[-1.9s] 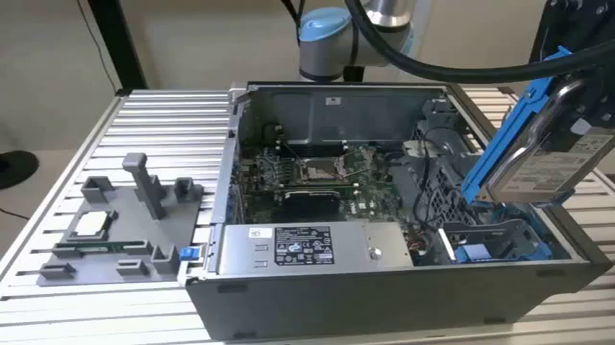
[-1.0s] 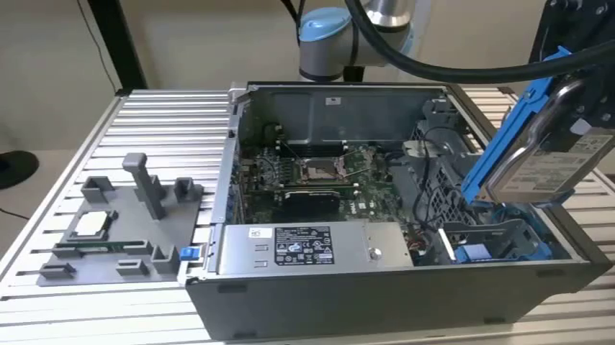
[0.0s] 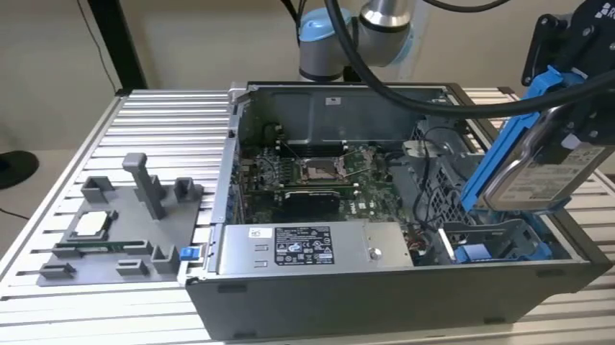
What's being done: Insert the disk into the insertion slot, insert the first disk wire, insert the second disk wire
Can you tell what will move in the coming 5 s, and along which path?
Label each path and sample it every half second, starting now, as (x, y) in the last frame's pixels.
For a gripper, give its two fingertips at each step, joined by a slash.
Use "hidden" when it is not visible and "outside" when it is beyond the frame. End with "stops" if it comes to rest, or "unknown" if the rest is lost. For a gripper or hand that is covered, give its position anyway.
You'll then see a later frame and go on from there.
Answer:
hard disk in blue caddy: (554, 149) (550, 156) (545, 163) (541, 170) (538, 176) (534, 181) (530, 187) (526, 191) (524, 196) (521, 200) (516, 206)
gripper: (538, 149)/(538, 149) (533, 157)/(533, 157) (529, 164)/(529, 164) (527, 170)/(527, 170) (523, 176)/(523, 176) (520, 182)/(520, 182) (516, 188)/(516, 188) (512, 194)/(512, 194) (507, 199)/(507, 199) (505, 203)/(505, 203) (503, 205)/(503, 205)

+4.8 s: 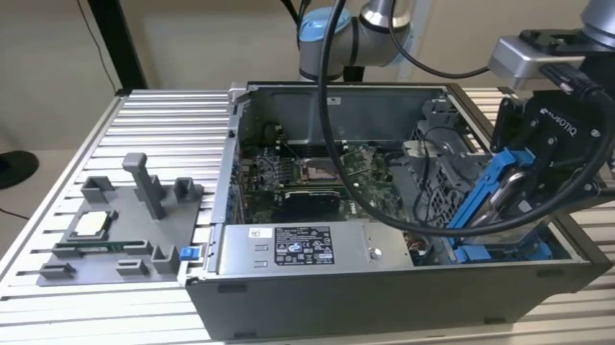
hard disk in blue caddy: (520, 202) (510, 213) (500, 223) (490, 234) (480, 244) stops
gripper: (504, 204)/(504, 204) (503, 205)/(503, 205) (490, 170)/(533, 229) (490, 170)/(533, 229) (490, 170)/(533, 229) (490, 170)/(532, 229) (487, 166)/(529, 225) (481, 158)/(521, 213) (481, 154)/(518, 208) stops

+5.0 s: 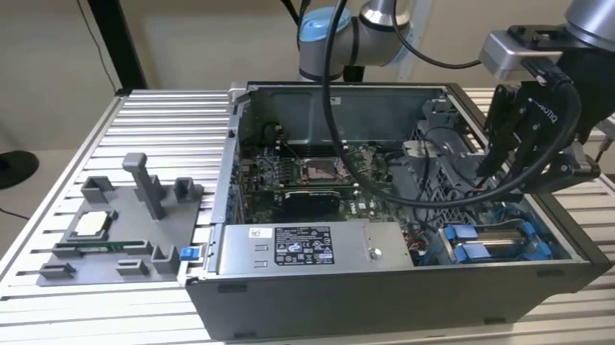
gripper: (483, 153)/(516, 207) (483, 157)/(514, 212) (486, 159)/(515, 213) (488, 159)/(514, 214) (488, 160)/(513, 214) (488, 160)/(513, 214) (488, 160)/(513, 214) (489, 160)/(513, 215) (488, 160)/(512, 215) (494, 192)/(494, 192) (494, 192)/(494, 192)

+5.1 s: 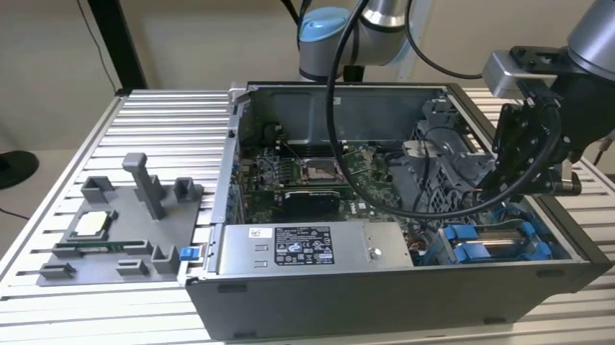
disk wire with black connector: (486, 196) (491, 201) (494, 204) (497, 208) (497, 207) (498, 209) (499, 211) (500, 212) (501, 214) (500, 217) (499, 220)
gripper: (494, 192)/(494, 192) (498, 199)/(498, 199) (504, 207)/(504, 207) (503, 207)/(503, 207) (504, 204)/(504, 204) (508, 207)/(508, 207) (509, 210)/(509, 210) (509, 210)/(509, 210) (510, 211)/(510, 211) stops

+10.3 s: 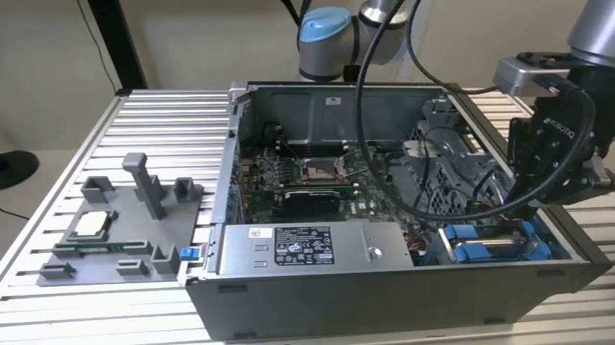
gripper: (518, 210)/(518, 210) (519, 207)/(519, 207) (525, 206)/(525, 206) (533, 204)/(533, 204) (536, 202)/(536, 202) (536, 202)/(536, 202) (521, 172)/(564, 219) (517, 167)/(558, 212) (514, 164)/(553, 207) (511, 166)/(550, 209) (509, 167)/(547, 210)

